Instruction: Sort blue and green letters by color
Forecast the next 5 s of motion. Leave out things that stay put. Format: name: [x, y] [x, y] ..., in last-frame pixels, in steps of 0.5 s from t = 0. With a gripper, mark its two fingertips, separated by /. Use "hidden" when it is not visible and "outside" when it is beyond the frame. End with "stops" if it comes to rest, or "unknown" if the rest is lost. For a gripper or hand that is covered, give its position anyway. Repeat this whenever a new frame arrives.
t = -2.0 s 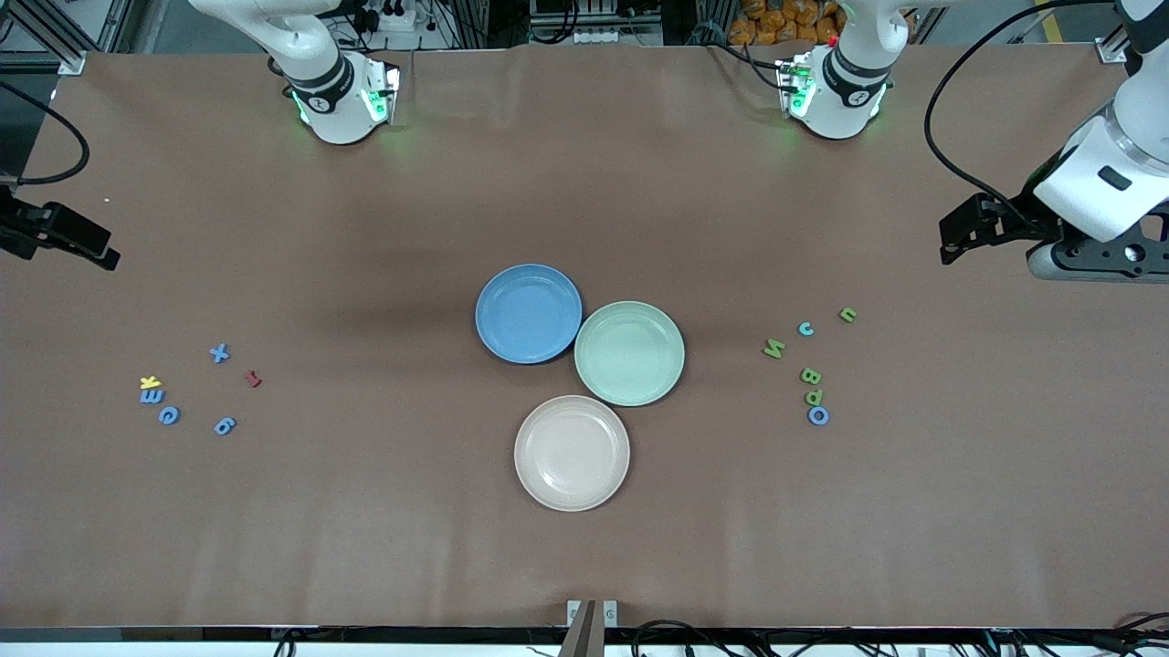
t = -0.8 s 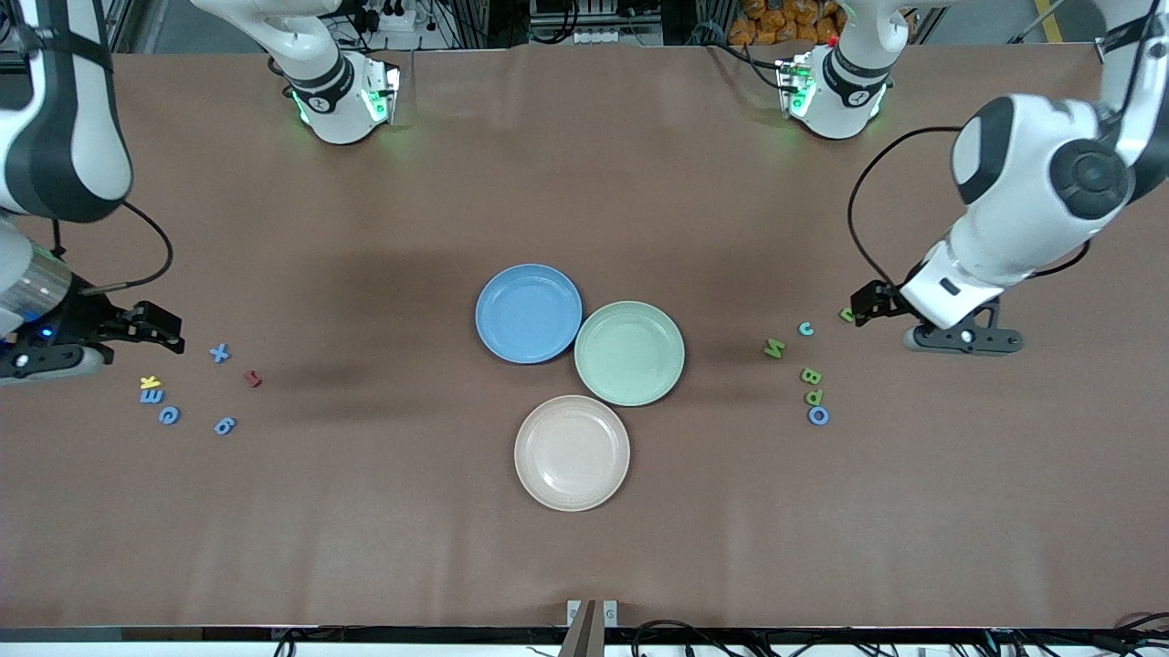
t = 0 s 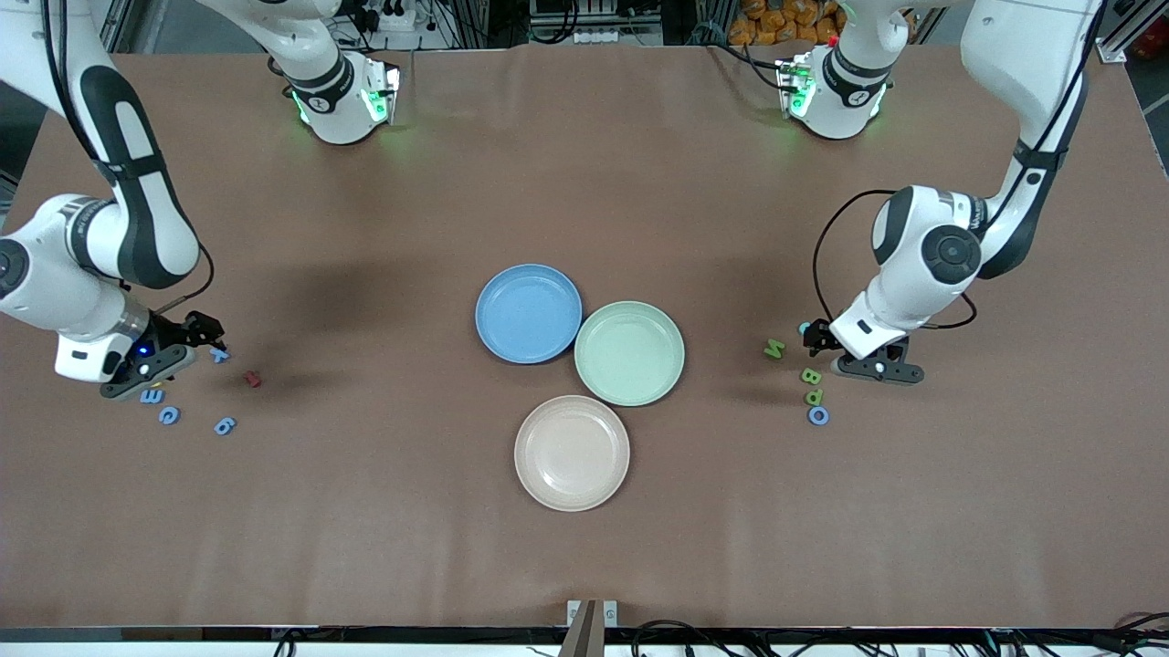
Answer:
blue letter X: [219, 352] [219, 352] [219, 352] [219, 352] [219, 352] [219, 352] hidden hidden hidden hidden [537, 323]
green letter B: [809, 376] [809, 376] [809, 376] hidden hidden hidden hidden hidden hidden [643, 330] [643, 330]
robot's left gripper: [813, 354]/[861, 361] [792, 359]/[835, 370] [787, 361]/[827, 372] [791, 365]/[829, 377] [795, 371]/[828, 381] [802, 378]/[820, 384] [779, 376]/[797, 381] [707, 351]/[725, 356] [644, 322]/[663, 325] [637, 333]/[686, 338] [725, 374]/[773, 376]
robot's right gripper: [171, 374]/[219, 347] [175, 376]/[218, 345] [186, 368]/[227, 340] [192, 369]/[233, 341] [197, 367]/[238, 341] [211, 362]/[226, 354] [228, 348]/[242, 343] [335, 337]/[350, 334] [432, 327]/[448, 324] [514, 317]/[529, 314] [491, 327]/[533, 322]

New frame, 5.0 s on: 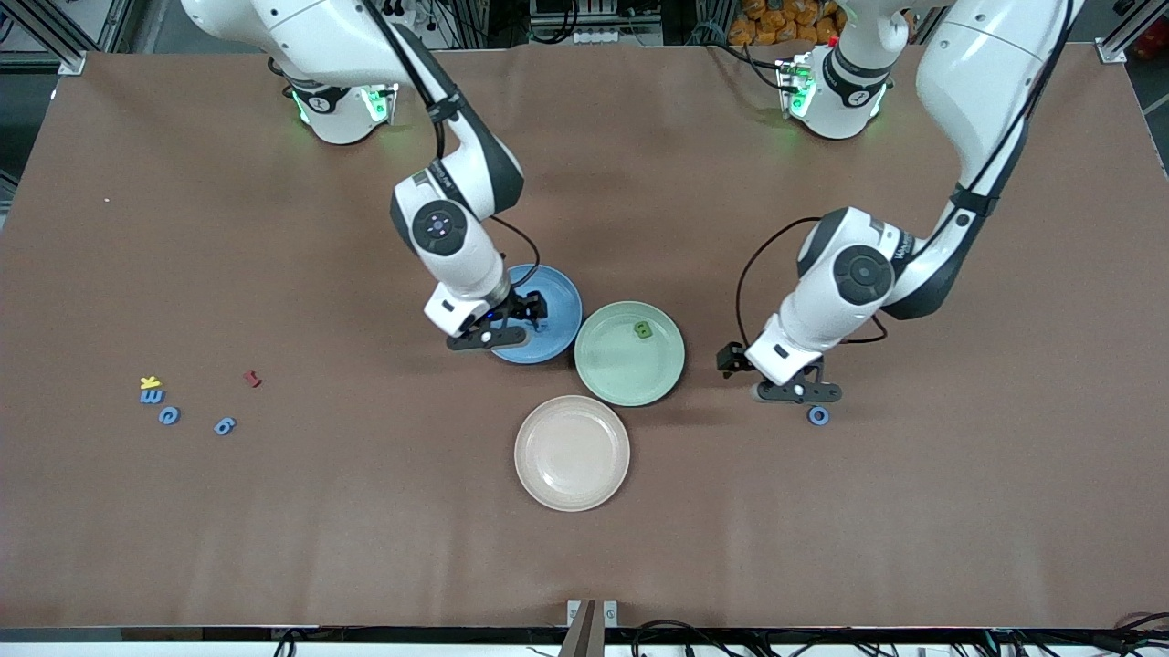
blue lowercase letter g: [225, 425] [225, 425] [225, 425] [225, 425] [225, 425] [226, 425] [230, 426] [234, 427] [239, 427] [270, 422] hidden
robot's left gripper: [726, 374]/[774, 376] [782, 386]/[829, 394] [798, 387]/[836, 401] [793, 388]/[824, 400] [803, 394]/[815, 399] [799, 401]/[813, 406] [748, 391]/[762, 394] [669, 359]/[684, 360] [632, 333]/[647, 332] [627, 328]/[641, 327] [615, 332]/[652, 329]
robot's right gripper: [490, 327]/[533, 322] [373, 372]/[421, 380] [240, 399]/[279, 425] [190, 414]/[219, 449] [199, 411]/[227, 446] [203, 414]/[231, 447] [214, 423]/[232, 443] [221, 427]/[231, 438] [226, 429]/[235, 437] [260, 427]/[270, 434] [400, 383]/[413, 387]

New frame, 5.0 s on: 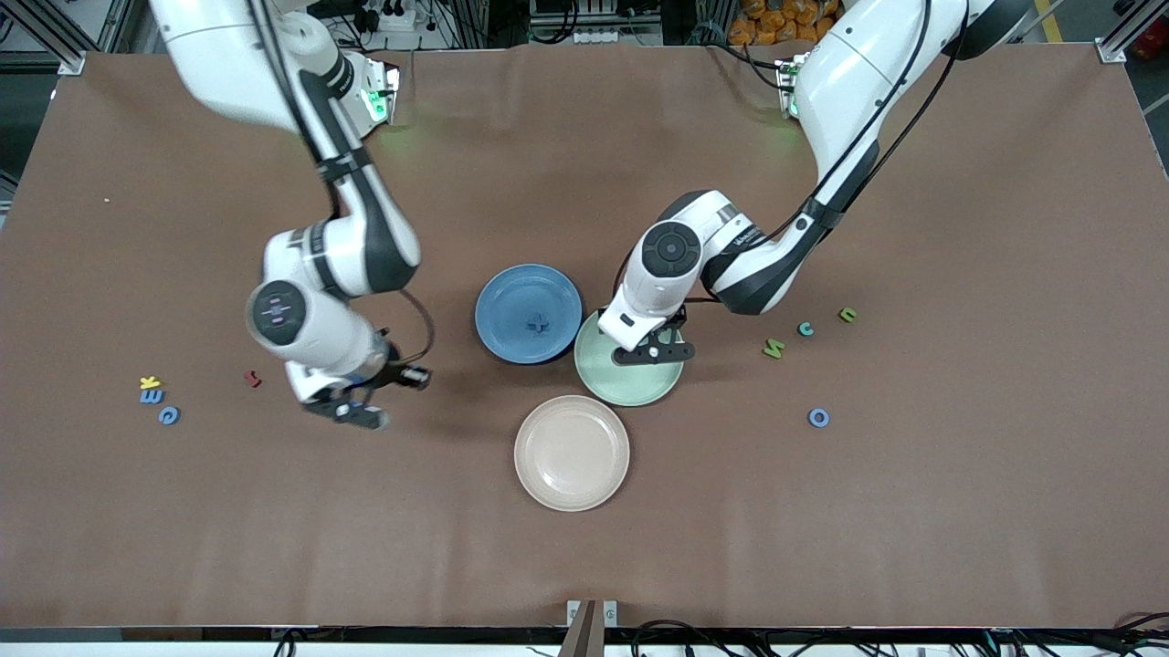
robot's left gripper: [615, 332]/[653, 330] [701, 366]/[754, 369] [774, 364]/[825, 367] [770, 338]/[820, 347] [765, 326]/[810, 342] [761, 327]/[804, 344] [758, 332]/[796, 349] [758, 337]/[794, 353] [759, 343]/[793, 358] [764, 350]/[786, 360] [768, 357]/[784, 364]
robot's right gripper: [403, 382]/[416, 385] [506, 323]/[519, 324] [529, 293]/[562, 291] [424, 346]/[474, 348] [287, 385]/[339, 381] [181, 410]/[235, 404] [121, 413]/[174, 407] [149, 415]/[196, 409] stops

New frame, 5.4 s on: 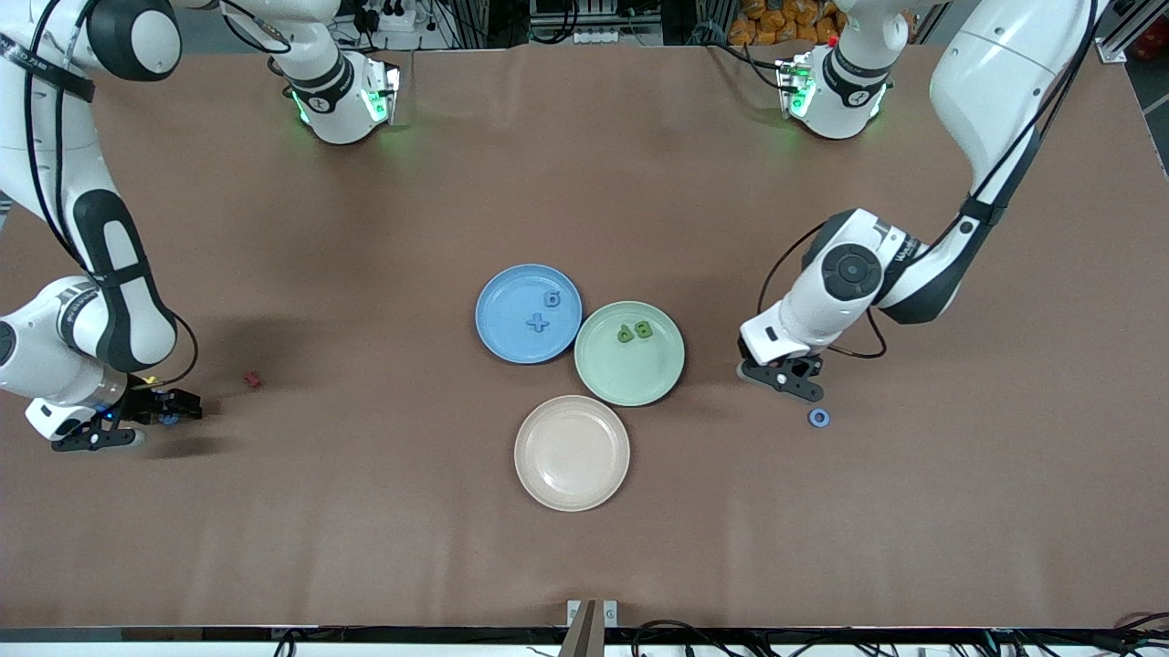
round blue letter G: [168, 414] [168, 415] [168, 420] [168, 420] [170, 422] [174, 422] [175, 425] [197, 434] [313, 406] hidden [543, 308]
robot's left gripper: [752, 367]/[770, 374] [661, 341]/[680, 346] [624, 333]/[641, 337] [620, 346]/[655, 351] [689, 362]/[742, 373] [784, 349]/[836, 362] [803, 312]/[847, 336] [807, 304]/[845, 335] [822, 308]/[859, 340] [835, 309]/[868, 339] [833, 310]/[862, 336]
robot's right gripper: [149, 419]/[197, 414] [155, 416]/[192, 412] [163, 408]/[179, 407] [163, 410]/[187, 408] [164, 414]/[192, 412] [166, 415]/[188, 414] [167, 418]/[184, 418] [184, 431]/[201, 431] [290, 408]/[307, 408] [441, 353]/[458, 348] [519, 303]/[539, 295]

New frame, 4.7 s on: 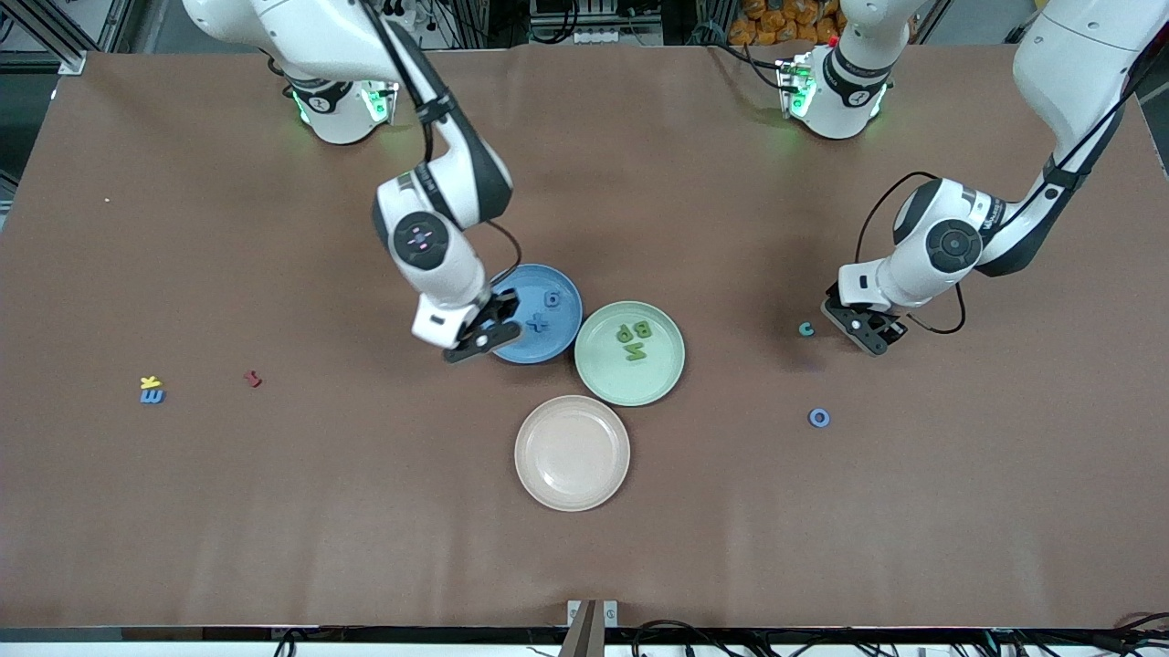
robot's left gripper: [834, 310]/[865, 338] [830, 309]/[859, 334] [827, 308]/[856, 333] [829, 309]/[856, 332] [838, 314]/[854, 327] [839, 317]/[849, 326] [802, 331]/[814, 339] [698, 317]/[712, 322] [653, 320]/[667, 323] [635, 325]/[672, 331] [646, 342]/[703, 349]
robot's right gripper: [482, 331]/[499, 324] [518, 299]/[552, 287] [426, 351]/[476, 343] [286, 390]/[335, 388] [158, 385]/[209, 387] [108, 388]/[160, 385] [115, 402]/[166, 396] [126, 407]/[174, 400] [118, 403]/[165, 397] [127, 403]/[171, 398] [150, 409]/[170, 407]

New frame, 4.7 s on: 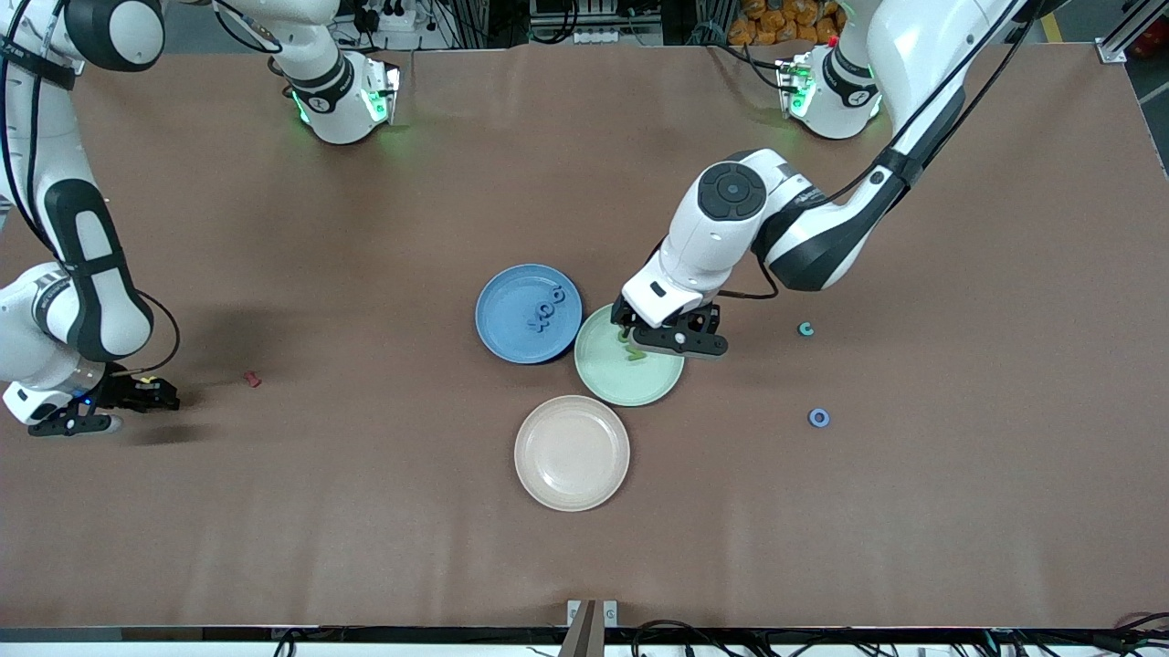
robot's left gripper: [627, 333]/[681, 341] [690, 357]/[751, 365] [781, 367]/[846, 378] [912, 330]/[984, 341] [948, 319]/[1021, 327] [959, 306]/[1035, 314] [957, 294]/[1033, 303] [954, 289]/[1030, 298] [950, 287]/[1026, 296] stops
robot's right gripper: [145, 408]/[175, 405] [149, 409]/[170, 407] [147, 407]/[170, 406] [148, 401]/[171, 400] [151, 400]/[171, 400] [154, 398]/[173, 397] [189, 403]/[209, 403] [324, 398]/[343, 400] [474, 345]/[495, 343] [517, 313]/[552, 309] [432, 355]/[483, 351]

